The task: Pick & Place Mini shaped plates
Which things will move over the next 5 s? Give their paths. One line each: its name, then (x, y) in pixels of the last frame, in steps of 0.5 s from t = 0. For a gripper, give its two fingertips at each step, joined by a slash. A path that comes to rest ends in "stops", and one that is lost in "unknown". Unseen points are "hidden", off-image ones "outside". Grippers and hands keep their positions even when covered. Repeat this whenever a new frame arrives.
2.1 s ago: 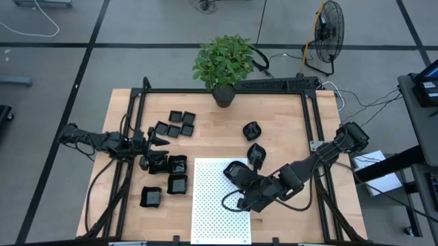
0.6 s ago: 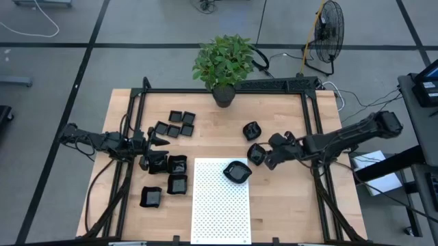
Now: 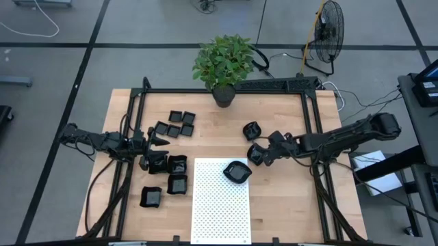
black leaf-shaped dish: (257, 154) (257, 154) (257, 154) (257, 155) (256, 156) (252, 157) (247, 159) (240, 165) (236, 170) stops
robot's right gripper: (263, 149)/(267, 145) (260, 150)/(264, 147) (261, 153)/(265, 151) (261, 154)/(264, 152) (262, 153)/(263, 153) (260, 141)/(260, 141) (251, 136)/(251, 136) (240, 153)/(240, 153) (236, 156)/(236, 156) (238, 158)/(238, 158) (238, 159)/(238, 158)

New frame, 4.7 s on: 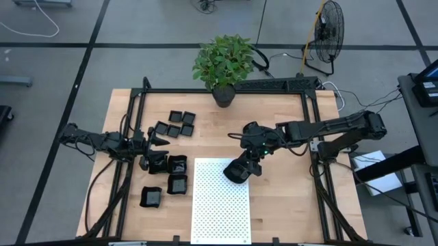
robot's right gripper: (238, 159)/(238, 159) (238, 160)/(238, 158) (239, 155)/(240, 153) (251, 137)/(253, 133) (258, 125)/(263, 122) (259, 129)/(263, 127) (257, 130)/(261, 127) (257, 130)/(261, 127) (258, 129)/(260, 128) (256, 126)/(257, 126) (251, 120)/(251, 120)

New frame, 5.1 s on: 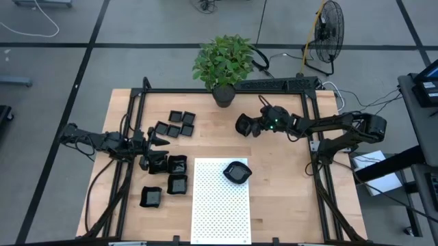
black leaf-shaped dish: (244, 125) (237, 121) (234, 130) (227, 154) (237, 171) stops
robot's right gripper: (250, 118)/(250, 118) (242, 114)/(242, 114) (238, 120)/(238, 120) (227, 142)/(227, 142) (236, 158)/(236, 158) (236, 159)/(236, 158) (237, 159)/(237, 158) (244, 156)/(243, 155) (259, 146)/(259, 146) (270, 138)/(270, 138) (273, 139)/(273, 139)

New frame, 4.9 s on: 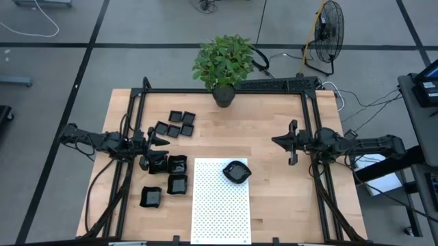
robot's left gripper: (170, 143)/(169, 152) (170, 143)/(169, 152) (170, 143)/(169, 152) (170, 143)/(169, 152) (170, 143)/(169, 152) (170, 143)/(169, 152) (173, 145)/(171, 154) (176, 143)/(176, 152) (165, 143)/(167, 152) (154, 151)/(159, 158) (154, 154)/(158, 160)
robot's right gripper: (272, 139)/(272, 139) (273, 139)/(273, 139) (273, 145)/(273, 145) stops

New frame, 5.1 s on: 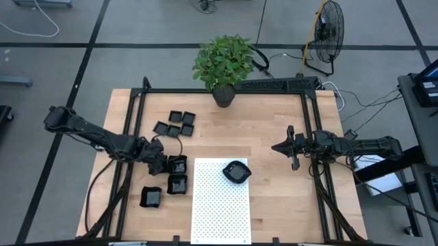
black wavy square dish: (158, 164) (161, 163) (161, 159) (177, 164) (196, 197) (207, 205) (215, 209) stops
robot's left gripper: (154, 155)/(157, 161) (157, 158)/(157, 159) (156, 151)/(156, 151) (177, 154)/(177, 155) (199, 185)/(199, 186) (217, 197)/(217, 197) (217, 197)/(216, 197) (217, 193)/(216, 197) (195, 171)/(195, 176) (175, 152)/(177, 156) (182, 149)/(184, 156)

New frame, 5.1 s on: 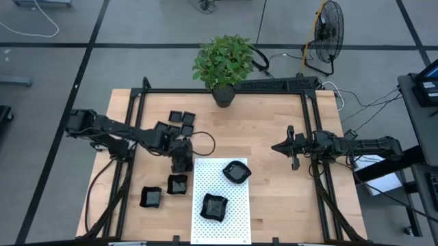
black wavy square dish: (183, 163) (183, 163) (183, 163) (183, 163) (183, 162) (182, 156) (185, 151) (186, 164) (193, 188) (210, 197) (216, 202)
robot's left gripper: (182, 149)/(184, 156) (181, 153)/(181, 159) (182, 153)/(182, 158) (182, 154)/(182, 157) (182, 155)/(182, 156) (180, 148)/(180, 149) (179, 139)/(179, 139) (187, 154)/(187, 155) (192, 177)/(192, 177) (217, 186)/(217, 187) (219, 193)/(218, 193)

